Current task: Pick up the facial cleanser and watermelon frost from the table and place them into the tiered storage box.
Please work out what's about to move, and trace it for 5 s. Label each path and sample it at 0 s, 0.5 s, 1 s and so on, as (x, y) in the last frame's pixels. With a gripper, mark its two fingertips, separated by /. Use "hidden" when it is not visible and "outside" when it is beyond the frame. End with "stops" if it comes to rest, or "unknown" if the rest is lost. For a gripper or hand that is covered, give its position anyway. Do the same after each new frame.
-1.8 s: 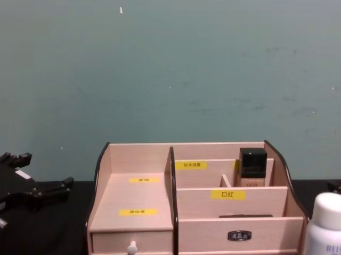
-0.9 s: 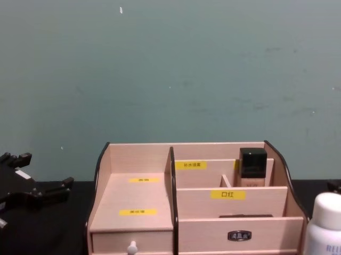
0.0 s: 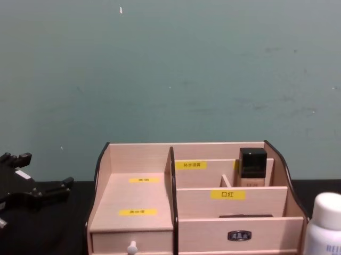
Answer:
robot's right gripper: outside outside outside outside outside outside outside/(340, 225) outside/(328, 227) outside/(320, 226) (293, 252)/(317, 229) (297, 249)/(315, 231)

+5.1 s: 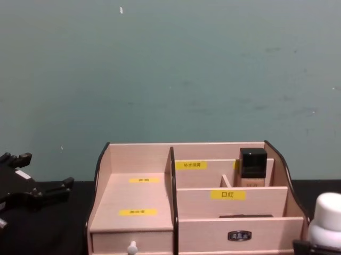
white spray bottle: (325, 254) (322, 212) (278, 146) (243, 135) (225, 130) (219, 133) (215, 141) (211, 149) (206, 160) (202, 168) (202, 169)
robot's right gripper: (299, 248)/(317, 231) (291, 191)/(309, 176) (247, 135)/(265, 123) (210, 122)/(230, 111) (201, 119)/(220, 109) (194, 122)/(213, 113) (192, 128)/(211, 119) (191, 147)/(210, 138) (192, 161)/(210, 151) (188, 162)/(215, 148) (204, 134)/(236, 112)

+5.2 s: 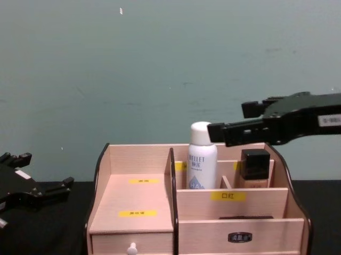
clear jar with blue lid: hidden hidden hidden hidden hidden hidden hidden hidden hidden (215, 254) (199, 248)
robot's right gripper: (216, 135)/(249, 112) (239, 175)/(274, 145) outside/(295, 216) outside/(289, 254) outside/(276, 251) outside outside outside outside outside/(232, 245) (190, 252)/(219, 220)

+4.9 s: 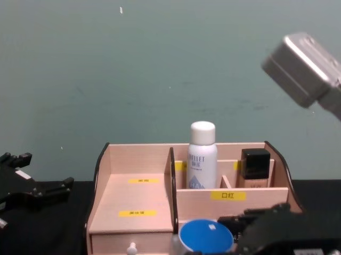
clear jar with blue lid: (204, 254) (178, 218) (150, 196) (140, 187) (144, 186) (143, 189) stops
robot's right gripper: outside/(223, 228) (167, 217)/(197, 189) (135, 190)/(166, 166) (129, 183)/(159, 162) (132, 181)/(162, 162) (132, 184)/(161, 166) (127, 187)/(166, 163) (129, 159)/(171, 133) (187, 114)/(231, 91) (272, 118)/(318, 102) (292, 129)/(339, 114)

